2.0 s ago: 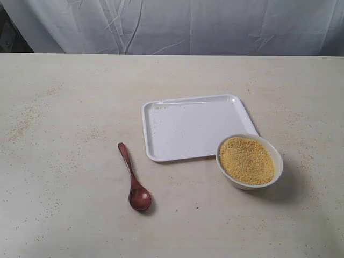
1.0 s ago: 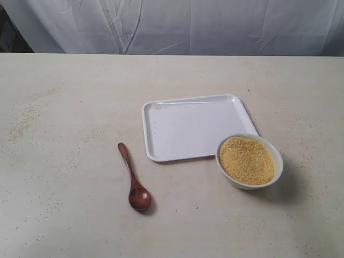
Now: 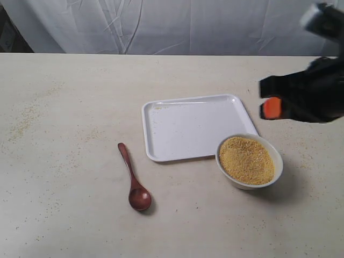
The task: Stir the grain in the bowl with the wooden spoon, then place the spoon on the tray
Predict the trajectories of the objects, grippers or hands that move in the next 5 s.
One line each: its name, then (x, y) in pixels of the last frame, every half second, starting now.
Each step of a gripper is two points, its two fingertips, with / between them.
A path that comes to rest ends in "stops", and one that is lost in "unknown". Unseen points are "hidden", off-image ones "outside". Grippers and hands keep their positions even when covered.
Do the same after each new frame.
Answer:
dark wooden spoon: (134, 180) (134, 180) (134, 180) (161, 175) (205, 167) (242, 159) (249, 148) (253, 141) stops
white rectangular tray: (198, 127) (198, 127) (198, 127) (198, 127) (198, 127) (198, 127) (197, 123) stops
white bowl of yellow grain: (249, 162) (249, 162) (249, 162) (249, 162) (249, 162) (249, 160) (247, 153) (246, 149) stops
robot's right gripper: (253, 114)/(253, 114) (127, 151)/(136, 147) (117, 159)/(135, 151) (125, 163)/(132, 160) (235, 111)/(243, 110) (234, 131)/(241, 131) (248, 129)/(260, 130) (260, 85)/(261, 84) (276, 76)/(276, 76) (276, 90)/(276, 90) outside

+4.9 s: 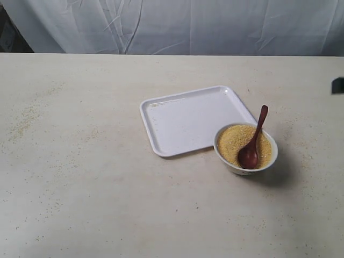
dark wooden spoon: (253, 141) (253, 141) (253, 141) (253, 141) (253, 136) (247, 118) (238, 103) (238, 104) (236, 123) (239, 108) (231, 110)
robot's right gripper: outside (334, 88)/(334, 88) (261, 96)/(262, 99) (280, 109)/(288, 123) (257, 103)/(263, 115) (260, 56)/(261, 58) (206, 77)/(208, 75) (197, 82)/(199, 80) (204, 93)/(206, 91) (209, 72)/(211, 70) (199, 82)/(201, 81)

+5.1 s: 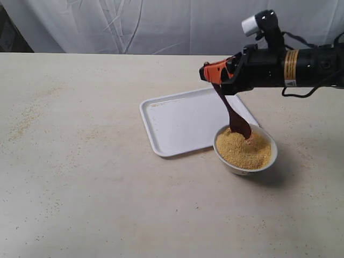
dark wooden spoon: (230, 110) (217, 130) (228, 123) (238, 116) (233, 118) (239, 110) (197, 82) (181, 108) (180, 123) stops
robot's right gripper: (201, 70)/(203, 68) (180, 98)/(182, 96) (198, 82)/(200, 80) (199, 93)/(201, 91) (199, 94)/(201, 93) (205, 63)/(208, 61) (179, 25)/(182, 26) (159, 87)/(162, 89) (161, 90)/(177, 95) (171, 69)/(185, 72) (171, 8)/(171, 8)

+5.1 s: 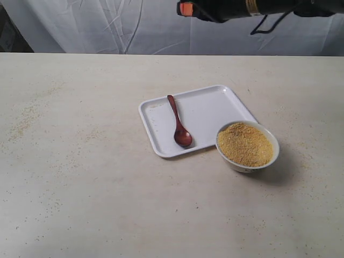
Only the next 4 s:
robot's right gripper: (180, 9)/(180, 9) outside (302, 115)/(302, 115) outside outside outside stops

